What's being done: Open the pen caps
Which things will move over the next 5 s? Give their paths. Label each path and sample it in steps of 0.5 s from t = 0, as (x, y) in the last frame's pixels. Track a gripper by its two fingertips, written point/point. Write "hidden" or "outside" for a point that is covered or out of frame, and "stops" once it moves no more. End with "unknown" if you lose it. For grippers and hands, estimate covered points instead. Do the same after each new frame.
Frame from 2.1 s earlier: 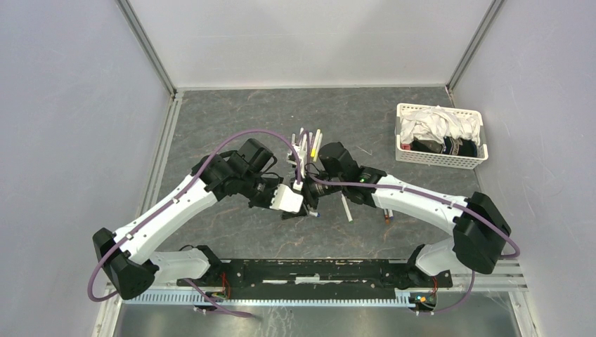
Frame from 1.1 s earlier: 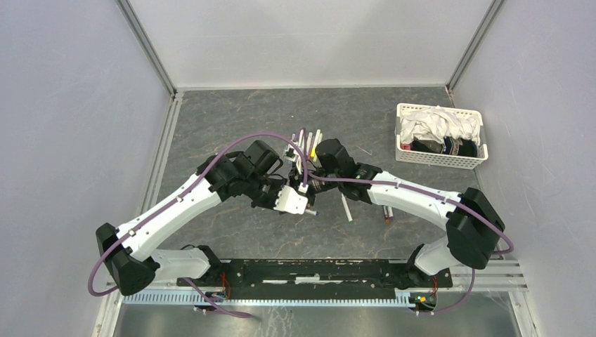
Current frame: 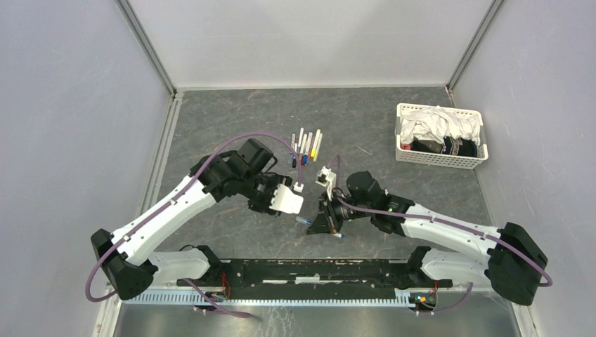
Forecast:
white pen with blue tip: (319, 227) (314, 218) (311, 214) hidden hidden hidden (318, 226) (318, 223) (318, 219) hidden hidden
robot's left gripper: (281, 191)/(275, 209) (289, 208)/(289, 209) (290, 202)/(287, 215) (291, 206)/(291, 209) (285, 195)/(283, 197) (247, 164)/(247, 164) (284, 199)/(278, 217) (288, 208)/(284, 223) (295, 212)/(294, 216) (296, 212)/(295, 216) (289, 202)/(288, 205)
robot's right gripper: (307, 231)/(307, 230) (292, 220)/(293, 217) (297, 219)/(298, 218) (291, 215)/(292, 214) (285, 205)/(285, 204) (320, 233)/(320, 232) (314, 235)/(314, 234) (309, 231)/(310, 230) (308, 223)/(309, 222) (306, 224)/(312, 211) (296, 220)/(300, 211)

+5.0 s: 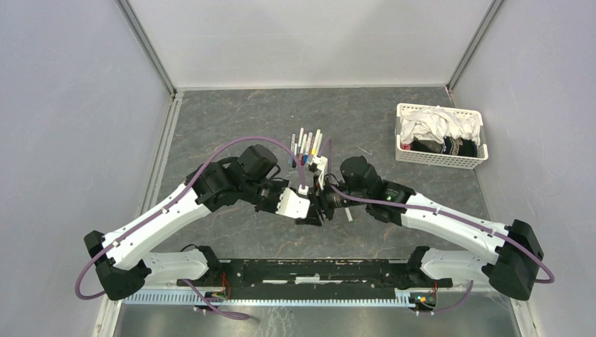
white pen with blue tip: hidden hidden (308, 213) (308, 213) (308, 212) (307, 212) (306, 212) (306, 212) (308, 206) (311, 203) (321, 213)
robot's left gripper: (289, 202)/(288, 205) (288, 203)/(287, 206) (288, 201)/(287, 206) (293, 200)/(287, 216) (294, 206)/(292, 213) (294, 207)/(293, 209) (292, 209)/(291, 211) (293, 208)/(291, 211) (288, 203)/(287, 205) (250, 173)/(249, 174) (291, 204)/(283, 220)
robot's right gripper: (296, 220)/(300, 211) (298, 211)/(298, 210) (298, 215)/(298, 215) (301, 217)/(301, 217) (299, 217)/(299, 217) (297, 213)/(297, 213) (292, 215)/(294, 210) (290, 220)/(290, 218) (286, 213)/(286, 213) (326, 230)/(327, 230) (314, 230)/(314, 230)

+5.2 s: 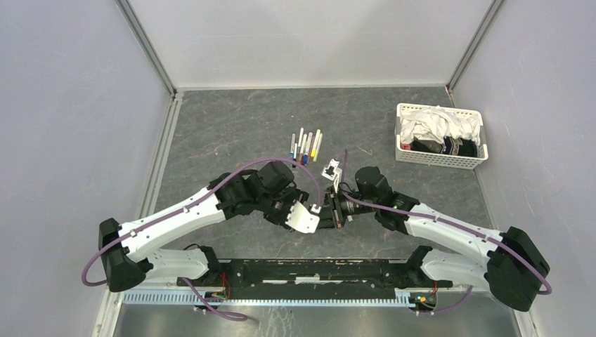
white pen with blue tip: (326, 218) (321, 214) (316, 211) hidden hidden hidden (341, 247) hidden hidden hidden hidden
robot's left gripper: (296, 198)/(289, 216) (296, 208)/(296, 210) (296, 206)/(295, 208) (299, 202)/(297, 209) (295, 204)/(294, 206) (278, 191)/(277, 194) (254, 169)/(254, 169) (301, 201)/(291, 220) (301, 206)/(299, 209) (291, 204)/(290, 207) (286, 198)/(284, 201)
robot's right gripper: (309, 227)/(309, 226) (306, 222)/(306, 222) (299, 218)/(300, 218) (297, 216)/(297, 215) (293, 214)/(294, 213) (279, 204)/(280, 204) (335, 256)/(336, 256) (308, 224)/(309, 223) (301, 221)/(303, 218) (292, 218)/(293, 217) (287, 213)/(288, 213)

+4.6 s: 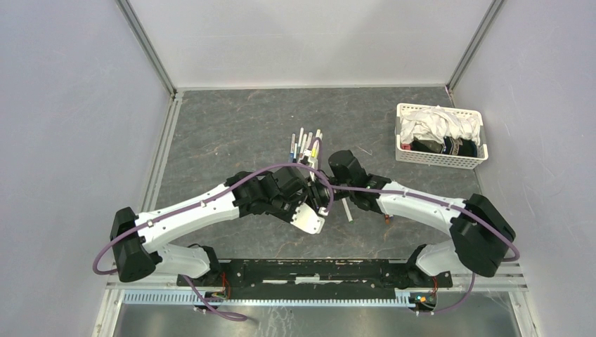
white pen with blue tip: hidden hidden hidden hidden (329, 213) (320, 211) (313, 209) (312, 205) (311, 202) hidden hidden
robot's left gripper: (290, 204)/(289, 207) (285, 197)/(283, 199) (237, 156)/(237, 157) (299, 187)/(288, 210) (305, 193)/(302, 204) (305, 202)/(304, 205) (301, 201)/(299, 204) (300, 200)/(298, 203) (299, 191)/(291, 205) (299, 191)/(298, 193) (300, 189)/(299, 191)
robot's right gripper: (292, 217)/(292, 217) (286, 211)/(287, 211) (336, 239)/(336, 238) (321, 223)/(321, 222) (312, 217)/(312, 216) (309, 216)/(310, 215) (298, 212)/(301, 206) (296, 213)/(297, 212) (296, 206)/(297, 206) stops

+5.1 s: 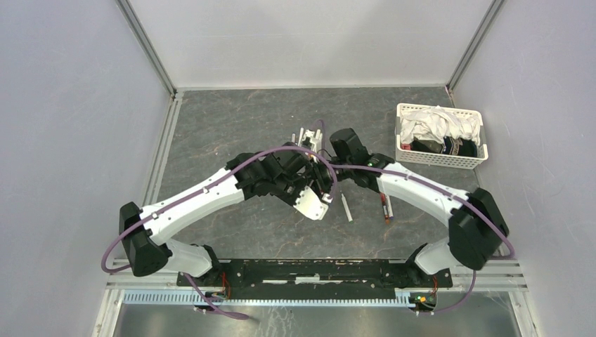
white pen with blue tip: hidden (344, 244) (327, 223) hidden hidden hidden hidden hidden hidden hidden hidden
robot's left gripper: (298, 187)/(297, 189) (262, 177)/(262, 177) (304, 195)/(293, 217) (305, 203)/(301, 211) (303, 204)/(302, 206) (291, 199)/(290, 200) (285, 193)/(284, 195) (285, 191)/(284, 192) (288, 187)/(287, 189) (287, 186)/(286, 188) (291, 184)/(290, 186)
robot's right gripper: (296, 200)/(296, 199) (336, 249)/(336, 249) (314, 226)/(314, 225) (304, 220)/(305, 219) (303, 216)/(304, 215) (294, 213)/(295, 213) (289, 208)/(291, 206) (286, 204)/(289, 203) (287, 197)/(288, 196) (286, 195)/(287, 195) (290, 192)/(290, 192)

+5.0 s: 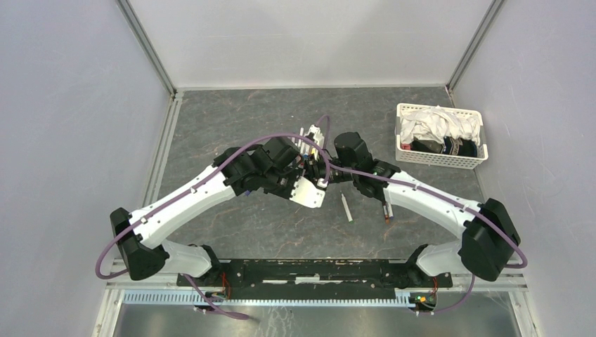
white pen with blue tip: hidden (338, 232) (345, 212) (363, 201) (367, 206) (365, 211) stops
white pen with pale yellow cap: hidden (318, 147) (318, 147) (318, 147) (318, 147) (318, 147) (318, 147) (318, 147) (318, 148) (328, 158) (317, 153)
robot's left gripper: (291, 183)/(290, 185) (265, 160)/(265, 162) (281, 170)/(281, 172) (267, 178)/(267, 180) (269, 179)/(272, 191) (267, 139)/(278, 162) (234, 116)/(256, 136) (238, 150)/(256, 169) (236, 158)/(254, 177) (235, 156)/(254, 176) (249, 153)/(268, 169)
robot's right gripper: (290, 192)/(291, 192) (335, 243)/(336, 243) (336, 217)/(337, 217) (363, 202)/(364, 202) (366, 207)/(369, 207) (363, 210)/(372, 208) (333, 160)/(350, 157) (313, 136)/(321, 135) (319, 145)/(324, 145) (329, 155)/(329, 155) (314, 147)/(314, 147)

